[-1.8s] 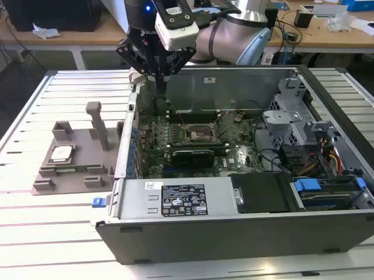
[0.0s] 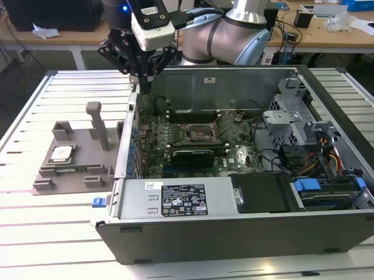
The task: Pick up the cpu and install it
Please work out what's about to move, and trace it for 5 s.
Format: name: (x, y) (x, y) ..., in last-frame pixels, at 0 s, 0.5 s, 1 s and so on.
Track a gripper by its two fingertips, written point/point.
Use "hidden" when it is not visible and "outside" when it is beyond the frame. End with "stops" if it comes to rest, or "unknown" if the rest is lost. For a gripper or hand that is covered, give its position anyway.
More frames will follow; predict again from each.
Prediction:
gripper: (149, 91)/(148, 91) (141, 92)/(141, 92) (135, 92)/(134, 92) (126, 92)/(126, 92) (118, 92)/(117, 92) (105, 92)/(105, 92) (94, 93)/(94, 93) (84, 93)/(84, 93) (77, 93)/(76, 93) (69, 93)/(69, 93) (57, 94)/(57, 94)

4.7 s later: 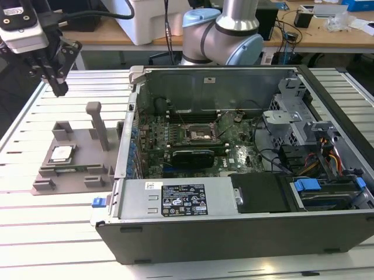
gripper: (64, 93)/(63, 93) (52, 94)/(52, 94) (43, 94)/(43, 94) (35, 95)/(34, 95) (28, 95)/(28, 95) (22, 95)/(22, 95) (22, 95)/(21, 95) (22, 95)/(21, 95) (22, 95)/(21, 95) (30, 95)/(12, 95) (32, 95)/(8, 95)

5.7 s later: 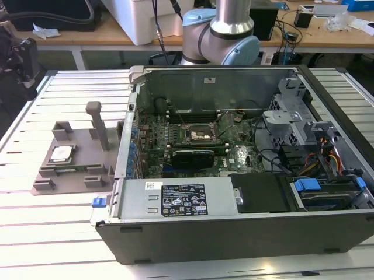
gripper: (33, 98)/(7, 99) (36, 100)/(10, 101) (37, 103)/(13, 104) (39, 106)/(14, 107) (39, 107)/(15, 108) (40, 109)/(16, 110) (41, 111)/(17, 111) (42, 112)/(18, 113) (43, 113)/(19, 114) (43, 115)/(20, 116) (44, 116)/(21, 117)

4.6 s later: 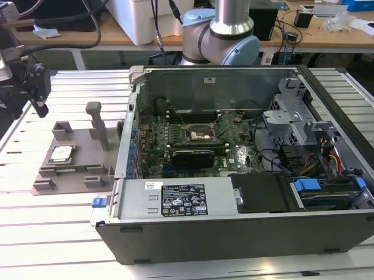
gripper: (44, 115)/(20, 116) (44, 117)/(21, 117) (45, 118)/(22, 119) (46, 119)/(23, 120) (47, 121)/(24, 122) (48, 122)/(25, 123) (48, 124)/(26, 125) (49, 126)/(27, 127) (50, 127)/(28, 128) stops

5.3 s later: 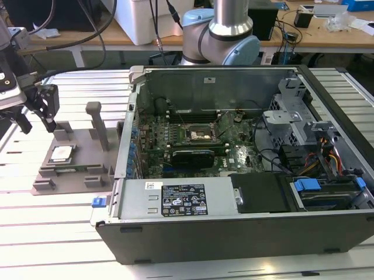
gripper: (52, 130)/(30, 131) (52, 131)/(30, 132) (52, 132)/(30, 132) (53, 132)/(31, 133) (53, 133)/(31, 134) (54, 134)/(32, 135) (54, 135)/(33, 136) (58, 138)/(37, 138) (61, 135)/(41, 136) (60, 139)/(40, 140) (62, 143)/(42, 144)

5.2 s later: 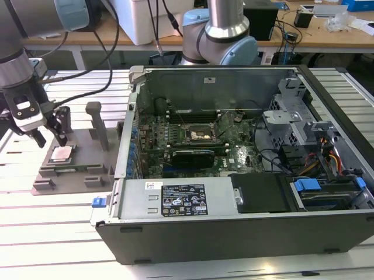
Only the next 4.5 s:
gripper: (63, 145)/(43, 145) (64, 147)/(45, 148) (67, 149)/(47, 151) (67, 149)/(48, 151) (69, 149)/(47, 151) (70, 150)/(48, 152) (72, 152)/(50, 154) stops

